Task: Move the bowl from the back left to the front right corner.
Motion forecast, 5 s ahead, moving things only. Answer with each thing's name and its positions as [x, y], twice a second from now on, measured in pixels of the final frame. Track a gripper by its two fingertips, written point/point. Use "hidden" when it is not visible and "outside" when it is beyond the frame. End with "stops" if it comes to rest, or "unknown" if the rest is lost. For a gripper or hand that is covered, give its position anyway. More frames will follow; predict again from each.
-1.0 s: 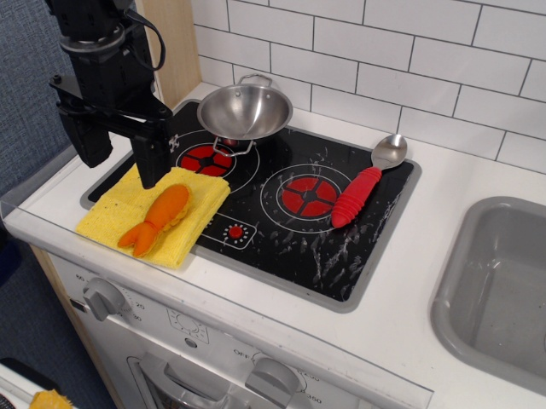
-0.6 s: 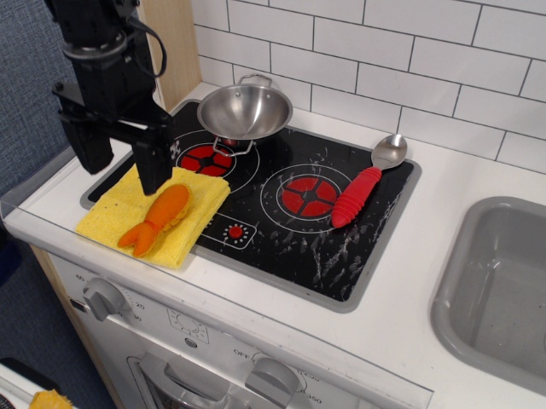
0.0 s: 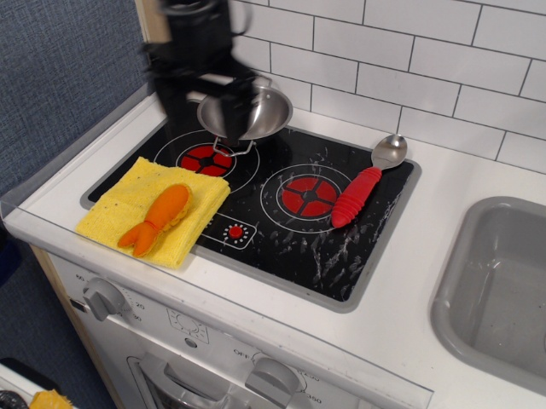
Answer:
steel bowl with handles: [245, 114] [245, 114] [245, 114] [242, 114] [238, 112] [244, 117] [252, 195] [259, 209] [278, 235] [299, 253] [320, 272]
black robot gripper: [178, 126]/[234, 141] [244, 113]/[296, 127] [262, 133]/[310, 147] [266, 128]/[293, 138] [266, 118]/[278, 124] [274, 113]/[287, 119] [276, 203]/[292, 213] [273, 207]/[289, 221] [270, 204]/[292, 221] [264, 204]/[307, 230] [258, 204]/[322, 239]

